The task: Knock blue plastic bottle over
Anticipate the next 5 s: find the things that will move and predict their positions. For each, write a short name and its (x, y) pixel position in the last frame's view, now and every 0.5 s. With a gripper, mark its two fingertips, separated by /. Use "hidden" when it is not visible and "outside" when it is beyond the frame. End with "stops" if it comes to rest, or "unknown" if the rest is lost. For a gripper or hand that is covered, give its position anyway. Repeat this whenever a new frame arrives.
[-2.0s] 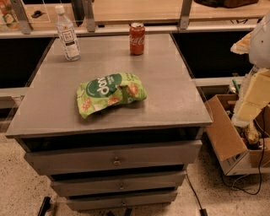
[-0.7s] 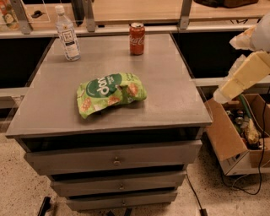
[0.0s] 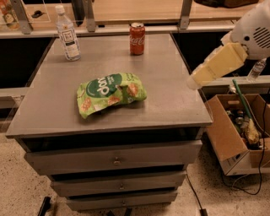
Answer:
robot gripper with yellow fingers: (191, 84)/(222, 41) (174, 76)/(215, 43) (165, 66)/(204, 41) (159, 61)/(193, 40) (150, 65)/(182, 42) (141, 68)/(171, 44) (130, 71)/(161, 48) (118, 69)/(149, 47) (108, 65)/(140, 44) (99, 63)/(130, 43) (89, 61)/(119, 42)

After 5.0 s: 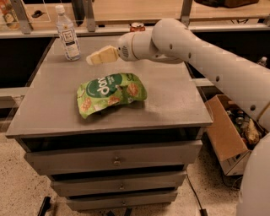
clear plastic bottle with blue-white label: (68, 35) (68, 35) (68, 35) (68, 35) (68, 35) (68, 35) (68, 35) (68, 35) (67, 35) (64, 35) (56, 37)
robot gripper with yellow fingers: (89, 61)/(119, 42) (81, 59)/(110, 42) (74, 56)/(101, 40) (69, 56)/(95, 39) (63, 56)/(88, 39) (60, 54)/(84, 38) (56, 52)/(80, 36) (49, 49)/(72, 33) (45, 46)/(67, 32) (45, 43)/(63, 32) (48, 40)/(58, 32)

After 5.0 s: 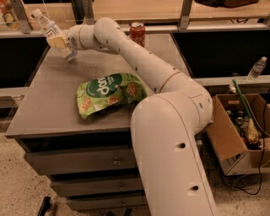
clear plastic bottle with blue-white label: (56, 37) (59, 37) (61, 37) (62, 36) (65, 36) (68, 36) (72, 38) (76, 43) (79, 48) (82, 52) (85, 54)
robot gripper with yellow fingers: (48, 40)/(58, 32) (51, 41)/(61, 33) (54, 43)/(64, 33) (57, 42)/(66, 32) (60, 41)/(69, 32) (66, 43)/(72, 30) (71, 46)/(74, 29) (77, 51)/(76, 34) (83, 57)/(78, 39) (88, 60)/(79, 43) (92, 62)/(81, 46)

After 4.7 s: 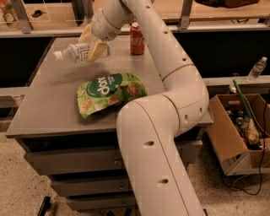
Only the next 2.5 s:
clear plastic bottle with blue-white label: (83, 52) (86, 55) (88, 59) (89, 60) (89, 60) (93, 62)
robot gripper with yellow fingers: (90, 60)/(80, 43) (93, 63)/(81, 47) (95, 66)/(82, 50) (96, 67)/(83, 51) (97, 67)/(84, 51) (101, 73)/(82, 45)

